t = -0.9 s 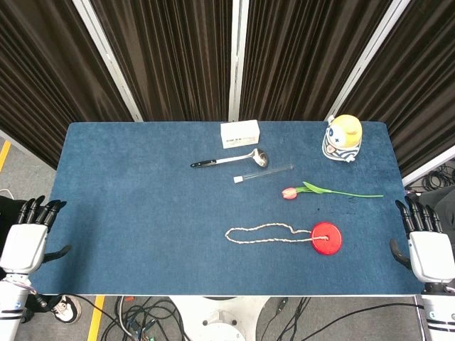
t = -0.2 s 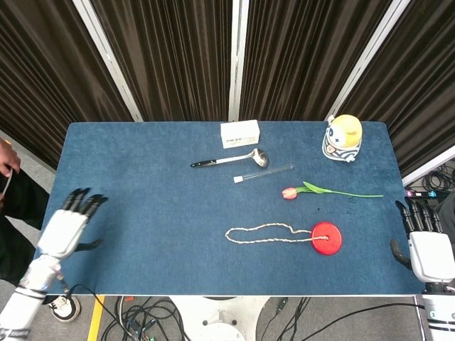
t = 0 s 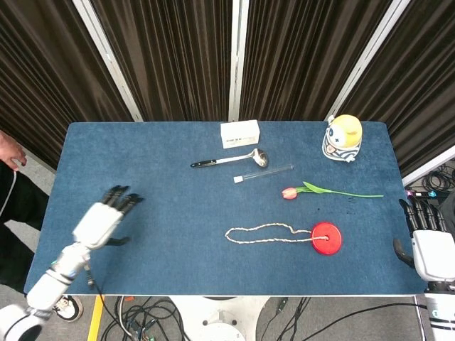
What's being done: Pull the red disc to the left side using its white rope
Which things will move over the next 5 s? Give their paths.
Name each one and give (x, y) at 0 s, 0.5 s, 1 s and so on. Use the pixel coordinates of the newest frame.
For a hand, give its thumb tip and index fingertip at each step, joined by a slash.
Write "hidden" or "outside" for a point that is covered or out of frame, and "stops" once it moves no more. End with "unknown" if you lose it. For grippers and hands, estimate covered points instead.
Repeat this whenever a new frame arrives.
red disc: (326, 238) (326, 238) (326, 238) (326, 238) (324, 238) (313, 238) (310, 237) (288, 234) (202, 219) (137, 209) (137, 209)
white rope: (272, 234) (272, 234) (272, 234) (272, 234) (268, 235) (258, 238) (256, 235) (233, 226) (144, 208) (80, 195) (95, 198)
left robot hand: (130, 239)/(143, 199) (187, 247)/(214, 216) (209, 256)/(237, 232) (216, 251)/(242, 232) (214, 250)/(238, 233) (210, 248)/(231, 231) (210, 241)/(221, 231) (187, 228)/(195, 218) (102, 205)/(105, 194) (38, 185)/(36, 177) (75, 183)/(77, 175)
right robot hand: (395, 239)/(400, 200) (405, 239)/(412, 200) (419, 237)/(430, 198) (422, 237)/(435, 198) (422, 237)/(434, 198) (419, 238)/(431, 199) (419, 237)/(432, 198) (418, 237)/(430, 198) (413, 236)/(427, 197) (408, 237)/(422, 197) (407, 237)/(421, 198)

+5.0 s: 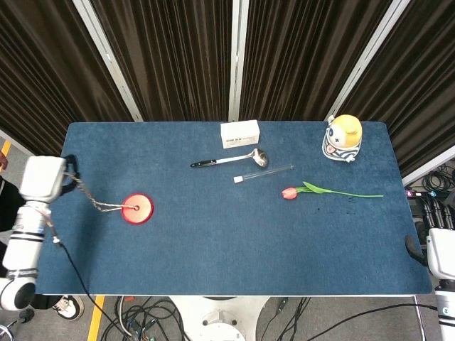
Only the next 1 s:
white rope: (95, 198) (118, 216) (124, 221)
left robot hand: (75, 183)/(77, 175) (122, 210)/(135, 178) (102, 215)/(110, 172)

